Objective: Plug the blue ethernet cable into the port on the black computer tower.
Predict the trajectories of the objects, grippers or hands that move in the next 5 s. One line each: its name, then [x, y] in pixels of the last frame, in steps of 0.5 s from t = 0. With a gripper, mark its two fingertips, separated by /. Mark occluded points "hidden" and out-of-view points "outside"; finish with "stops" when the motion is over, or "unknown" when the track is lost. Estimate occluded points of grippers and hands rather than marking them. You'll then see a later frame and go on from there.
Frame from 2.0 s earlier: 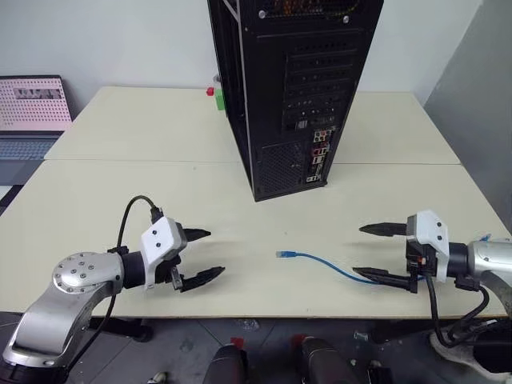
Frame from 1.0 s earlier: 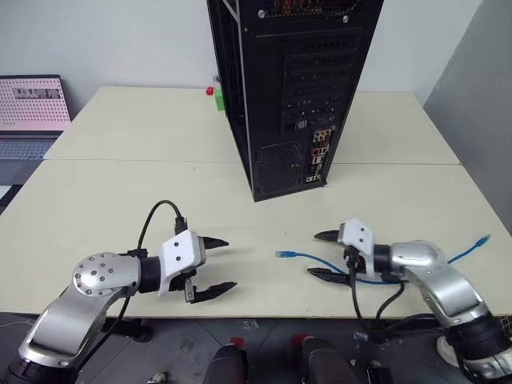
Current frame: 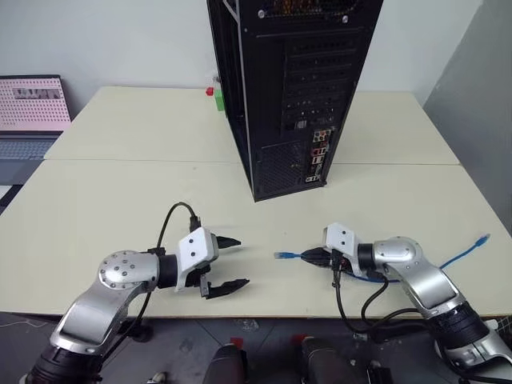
blue ethernet cable: [385, 276] [372, 273] [371, 272] [369, 271] [369, 269] [370, 265] [366, 262] [365, 262] [377, 256] [390, 242] [389, 240]
left gripper: [242, 243]/[250, 280] [257, 233]/[263, 270] [263, 244]/[264, 262] [267, 247]/[267, 254] [270, 237]/[270, 245] [277, 230]/[275, 236] [274, 222]/[273, 230] [276, 218]/[275, 226] [257, 189]/[277, 213] [261, 169]/[296, 193] [268, 163]/[304, 189]
right gripper: [301, 254]/[300, 258] [286, 251]/[286, 255] [286, 252]/[286, 256] [287, 247]/[287, 255] [295, 232]/[292, 254] [284, 218]/[277, 238] [274, 222]/[271, 230] [274, 220]/[273, 225] [300, 195]/[299, 199] [324, 162]/[321, 167] [327, 158]/[323, 162]

